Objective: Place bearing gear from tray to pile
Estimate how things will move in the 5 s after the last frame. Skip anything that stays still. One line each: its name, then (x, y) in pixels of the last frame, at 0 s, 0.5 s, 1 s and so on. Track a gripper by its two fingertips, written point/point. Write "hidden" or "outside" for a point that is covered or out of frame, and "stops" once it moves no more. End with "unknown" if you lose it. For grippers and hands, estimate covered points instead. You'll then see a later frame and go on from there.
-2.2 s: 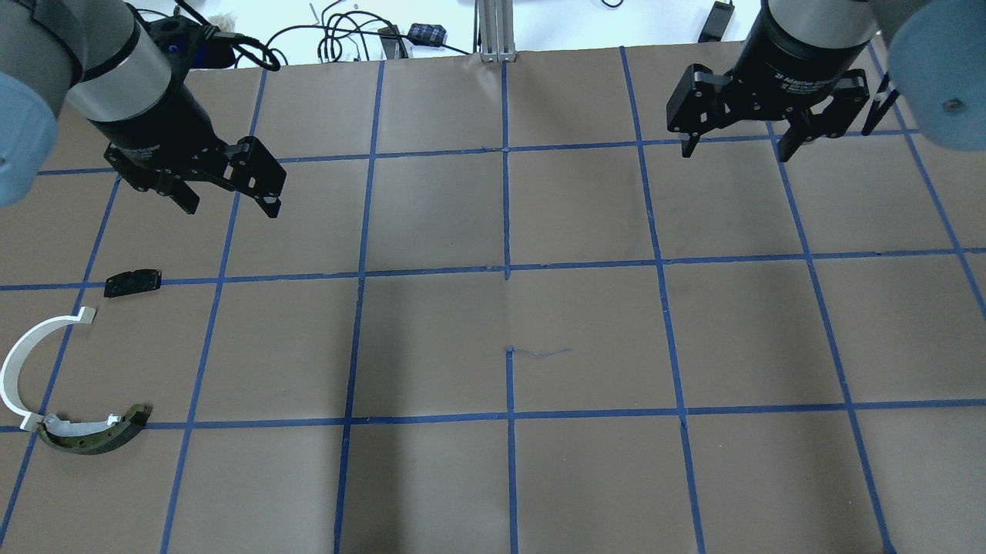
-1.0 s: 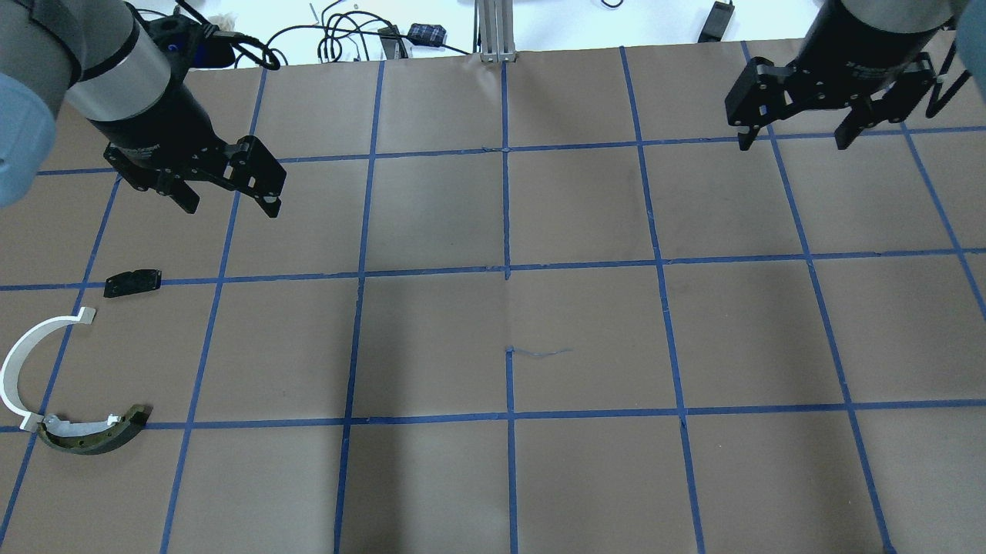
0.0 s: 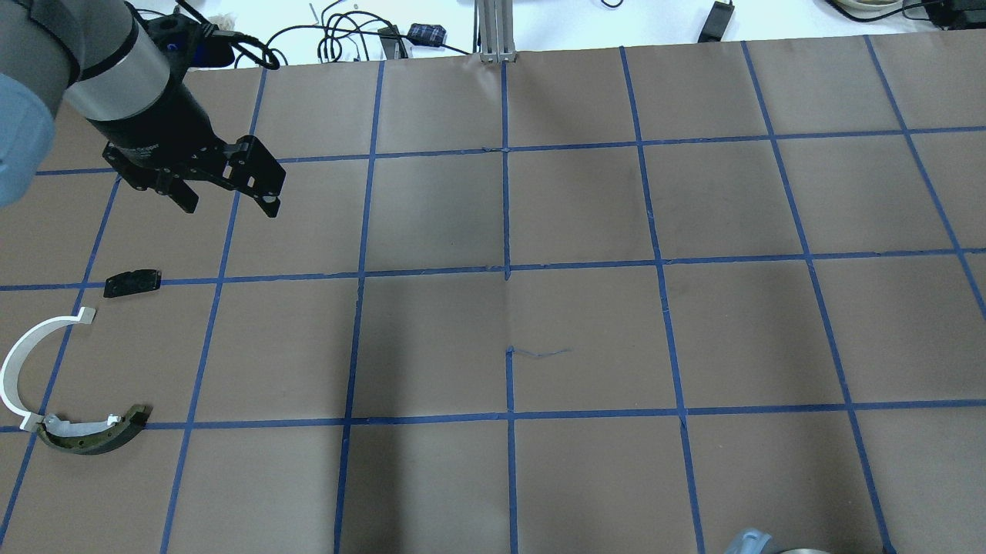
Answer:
robot's right gripper: outside outside outside outside outside outside outside outside outside (978, 143)/outside (743, 141)/(762, 139)

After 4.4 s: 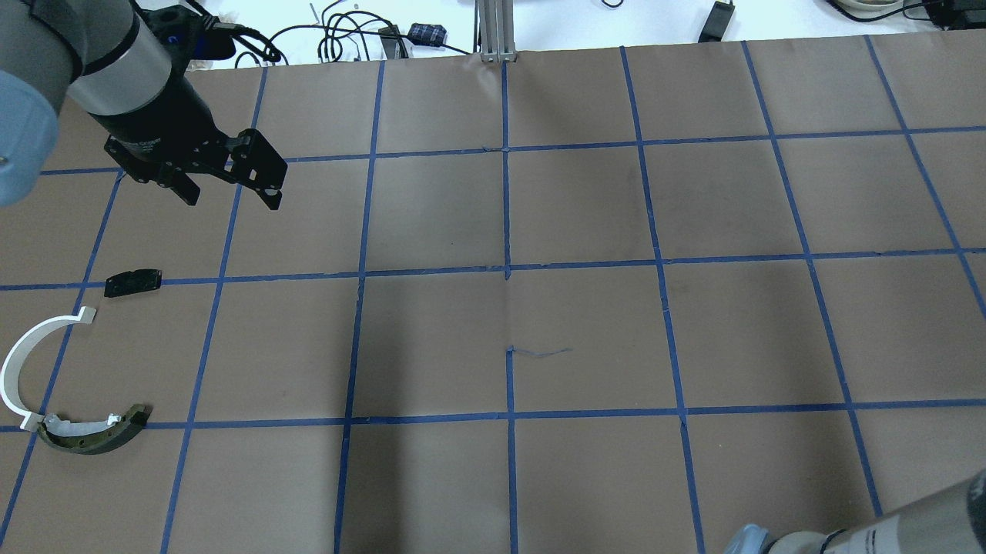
small black bearing gear: hidden hidden (573, 183) (513, 219) (500, 245) (467, 277) stops
robot's left gripper: (195, 203)/(272, 206) (198, 206)/(274, 208) (207, 203)/(282, 203) (214, 207)/(286, 206) (206, 216)/(279, 216) (227, 222)/(299, 224) (331, 218)/(393, 222) (404, 242)/(459, 249) (436, 262)/(488, 272) (445, 270)/(487, 279) (451, 277)/(481, 284)
robot's right gripper: outside (799, 133)/(818, 131) (602, 177)/(620, 177) (508, 228)/(524, 229) (498, 238)/(519, 238) (555, 195)/(597, 191) (785, 145)/(831, 130) outside outside outside outside

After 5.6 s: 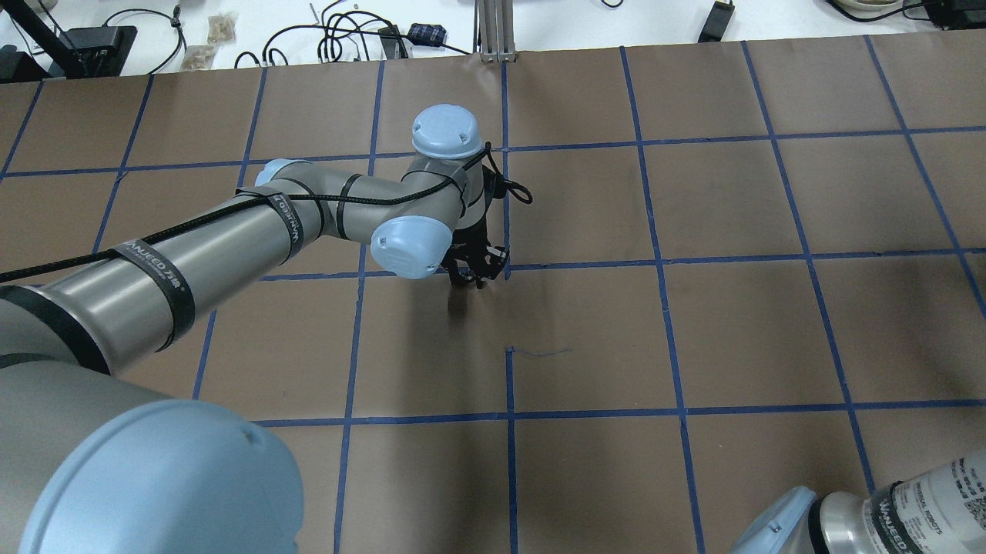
small black bearing gear: (467, 277) (458, 271) (405, 245) (280, 270) (155, 295) (97, 322) (94, 338) stops
small black bearing gear: hidden hidden hidden hidden hidden hidden hidden (774, 210) (588, 241) (505, 269) (487, 282)
robot's left gripper: (453, 280)/(479, 286) (453, 271)/(466, 274) (344, 230)/(358, 232) (181, 245)/(194, 246) (92, 318)/(105, 318) (76, 344)/(88, 344) (83, 349)/(95, 348) (65, 341)/(107, 339) (96, 276)/(147, 276) (168, 231)/(224, 227) (228, 228)/(285, 224)
robot's right gripper: outside outside outside outside outside outside outside (780, 201)/(790, 191) (581, 245)/(594, 238) (509, 276)/(522, 270) (493, 280)/(517, 268)

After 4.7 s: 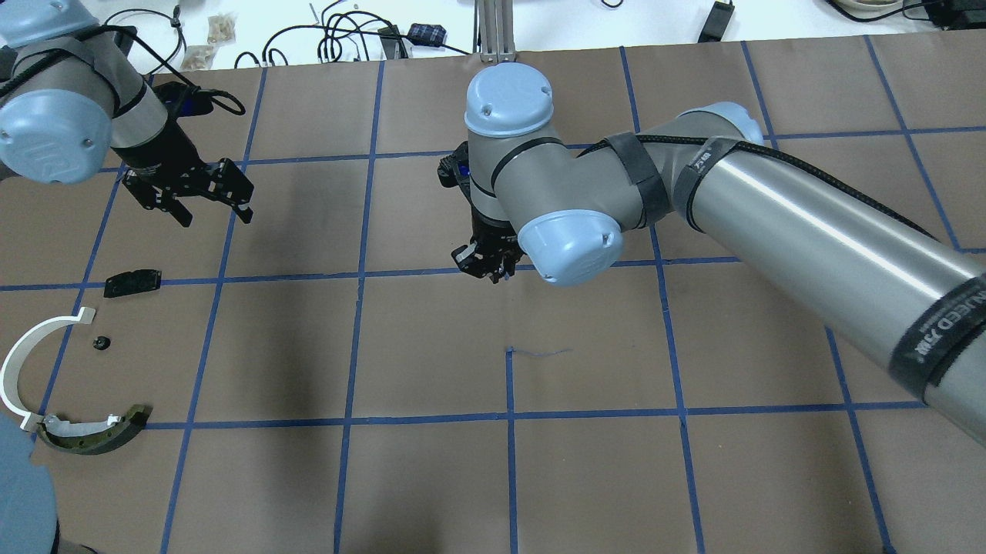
small black bearing gear: (498, 275) (482, 285) (483, 286) (485, 286) (485, 286) (485, 286) (485, 286) (453, 278) (380, 258) (306, 238) (223, 245)
robot's left gripper: (187, 228)/(244, 223) (242, 230)/(299, 226) (279, 236)/(335, 236) (322, 246)/(377, 250) (405, 264)/(459, 271) (444, 278)/(495, 287) (454, 283)/(497, 291) (469, 287)/(485, 290) (445, 270)/(458, 272) (300, 242)/(313, 243) (146, 267)/(158, 271)
robot's right gripper: (506, 280)/(518, 274) (485, 276)/(521, 257) (495, 230)/(553, 204) (623, 173)/(697, 157) (690, 164)/(773, 155) (694, 163)/(780, 161) (697, 153)/(784, 152) (661, 158)/(746, 158) (658, 151)/(743, 149) (661, 137)/(747, 134) (664, 142)/(749, 137)

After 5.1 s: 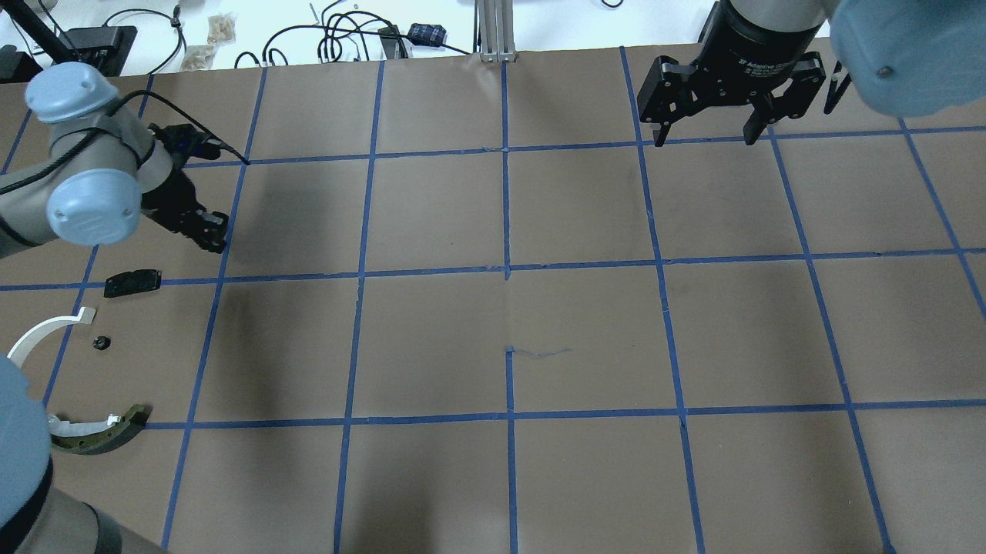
small black bearing gear: (213, 246) (95, 318) (106, 322) (115, 327) (121, 337) stops
robot's left gripper: (130, 276)/(142, 279) (82, 327)/(94, 329) (101, 332)/(114, 332) (104, 334)/(116, 334) (102, 338)/(116, 338) (67, 327)/(113, 327) (39, 246)/(96, 243) (119, 174)/(190, 173) (209, 192)/(285, 189) (222, 205)/(301, 205) (213, 206)/(292, 206)

